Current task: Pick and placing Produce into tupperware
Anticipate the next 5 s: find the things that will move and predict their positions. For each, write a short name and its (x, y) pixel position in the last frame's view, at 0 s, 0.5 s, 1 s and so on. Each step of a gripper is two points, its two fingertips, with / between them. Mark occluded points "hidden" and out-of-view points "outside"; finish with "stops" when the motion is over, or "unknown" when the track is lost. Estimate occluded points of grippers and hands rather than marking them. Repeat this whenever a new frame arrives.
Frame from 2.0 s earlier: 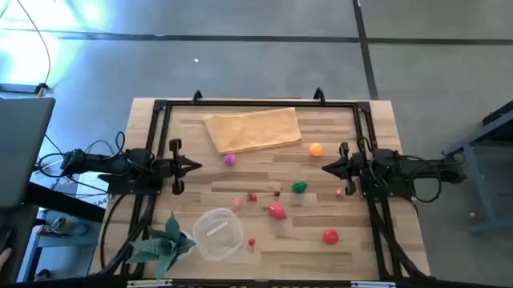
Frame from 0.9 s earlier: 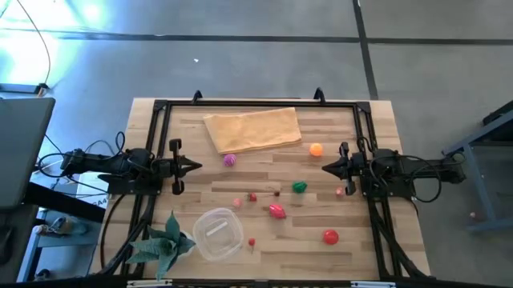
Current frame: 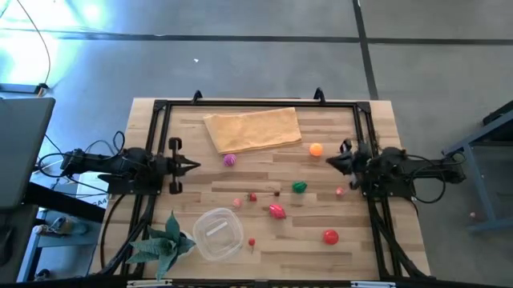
clear plastic container: (218, 234) (218, 234) (218, 234) (218, 234) (218, 234) (218, 234) (218, 234) (218, 234) (218, 234) (221, 227) (228, 217)
robot's left gripper: (200, 165)/(200, 165) (178, 148)/(178, 148) (174, 131)/(174, 131) (195, 131)/(195, 131) (201, 157)/(201, 157) (203, 184)/(203, 184) (220, 204)/(220, 204) (221, 216)/(221, 216) (225, 220)/(225, 220) (230, 214)/(230, 214) (239, 198)/(239, 198)
robot's right gripper: (328, 158)/(328, 158) (364, 125)/(364, 125) (371, 118)/(371, 118) (356, 111)/(356, 111) (339, 132)/(340, 131) (333, 142)/(333, 142) stops

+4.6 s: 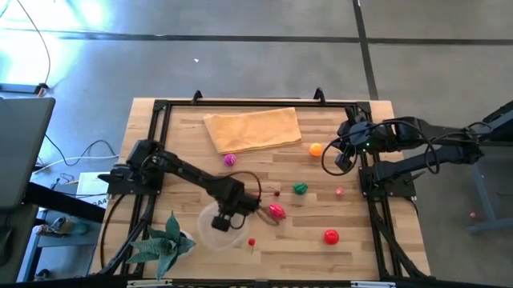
clear plastic container: (222, 226) (230, 215) (237, 206) (242, 205) stops
red toy strawberry: (252, 197) hidden hidden hidden (269, 199) stops
robot's left gripper: (231, 210)/(231, 210) (242, 196)/(242, 196) (253, 198)/(253, 198) (262, 200)/(262, 200) (262, 202)/(262, 202) (248, 212)/(248, 212) (247, 211)/(247, 211) (241, 179)/(241, 179) (216, 171)/(216, 171) (212, 165)/(212, 165) (226, 143)/(226, 143)

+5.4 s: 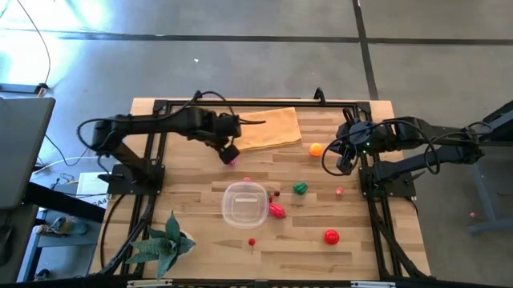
robot's left gripper: (224, 141)/(224, 141) (228, 152)/(228, 152) (224, 157)/(224, 157) (224, 156)/(224, 156) (231, 157)/(232, 157) (227, 154)/(237, 155) (225, 159)/(238, 161) (223, 158)/(237, 160) (224, 160)/(238, 163) (225, 161)/(239, 163) (229, 159)/(242, 162)

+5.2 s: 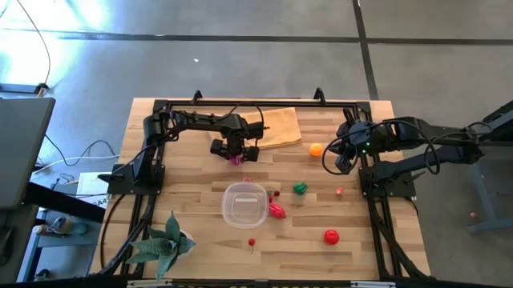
purple toy onion: (236, 159) (236, 159) (245, 154) (252, 154) hidden hidden hidden hidden hidden hidden (234, 199)
robot's left gripper: (230, 160)/(241, 162) (230, 159)/(242, 162) (242, 151)/(251, 157) (255, 168)/(258, 180) (254, 187)/(250, 200) (241, 191)/(236, 202) (245, 194)/(239, 205) (244, 196)/(239, 206) (243, 195)/(238, 206) (241, 195)/(236, 206) (240, 197)/(234, 209)

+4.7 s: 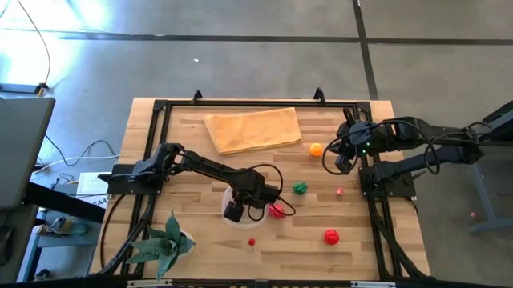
robot's left gripper: (241, 195)/(236, 207) (240, 195)/(233, 209) (247, 197)/(240, 211) (255, 170)/(253, 187) (249, 162)/(237, 172) (255, 169)/(245, 172) (245, 175)/(237, 177) (249, 178)/(240, 180) stops

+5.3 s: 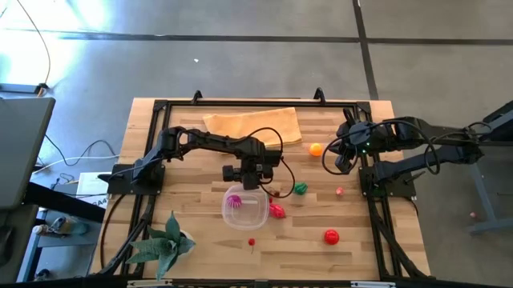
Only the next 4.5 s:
robot's left gripper: (251, 182)/(242, 182) (251, 182)/(242, 182) (251, 182)/(242, 183) (250, 182)/(244, 182) (250, 182)/(243, 183) (252, 182)/(242, 183) (252, 181)/(245, 182) (251, 182)/(245, 183) (257, 171)/(251, 172) (256, 164)/(251, 168)

